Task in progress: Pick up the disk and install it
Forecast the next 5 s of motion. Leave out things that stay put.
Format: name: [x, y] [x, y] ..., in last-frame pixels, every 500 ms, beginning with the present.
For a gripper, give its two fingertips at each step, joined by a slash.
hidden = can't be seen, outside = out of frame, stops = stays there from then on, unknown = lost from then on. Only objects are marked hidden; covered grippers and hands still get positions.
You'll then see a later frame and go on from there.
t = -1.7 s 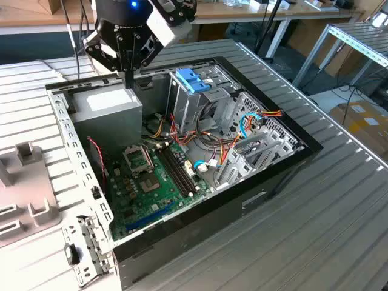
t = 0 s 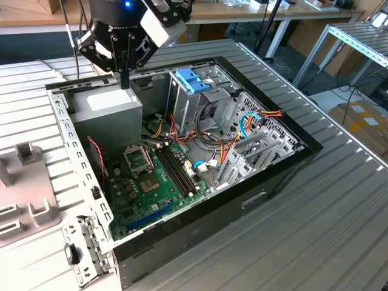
gripper: [124, 88]/[124, 88] [122, 89]/[122, 89] [121, 89]/[120, 89] [119, 89]/[119, 89] [117, 90]/[117, 90] [115, 90]/[114, 90] [112, 91]/[112, 91] [109, 91]/[109, 91] [106, 92]/[106, 92] [104, 92]/[104, 92] [101, 93]/[101, 93]

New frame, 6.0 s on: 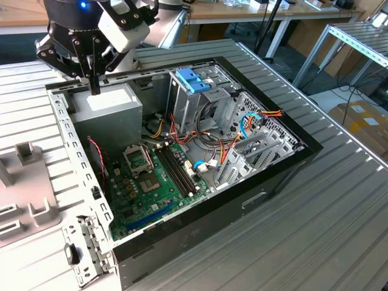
gripper: [95, 94]/[95, 94] [92, 95]/[91, 95] [88, 96]/[88, 96] [85, 96]/[84, 96] [81, 97]/[81, 97] [78, 98]/[77, 98] [73, 99]/[73, 99] [71, 99]/[70, 99] [68, 100]/[67, 100] [63, 101]/[63, 101] [60, 101]/[59, 102]

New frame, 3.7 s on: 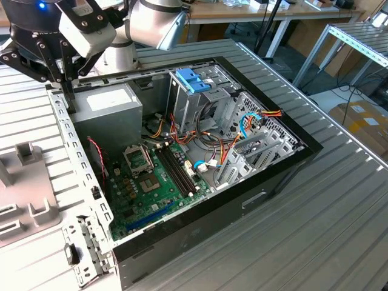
gripper: [70, 99]/[69, 100] [65, 100]/[65, 100] [62, 101]/[61, 101] [57, 102]/[57, 102] [53, 103]/[53, 103] [50, 104]/[49, 104] [46, 104]/[46, 104] [42, 105]/[42, 105] [37, 106]/[37, 106] [33, 107]/[33, 107] [28, 108]/[27, 108]

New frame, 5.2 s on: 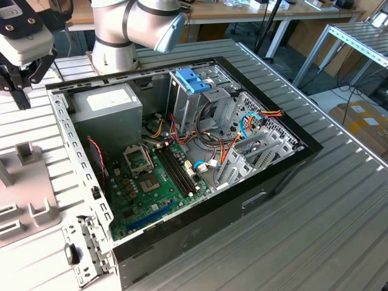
gripper: [26, 109]/[25, 109] [21, 110]/[20, 110] [15, 111]/[15, 111] [8, 112]/[8, 112] [3, 114]/[3, 114] outside outside outside outside outside outside

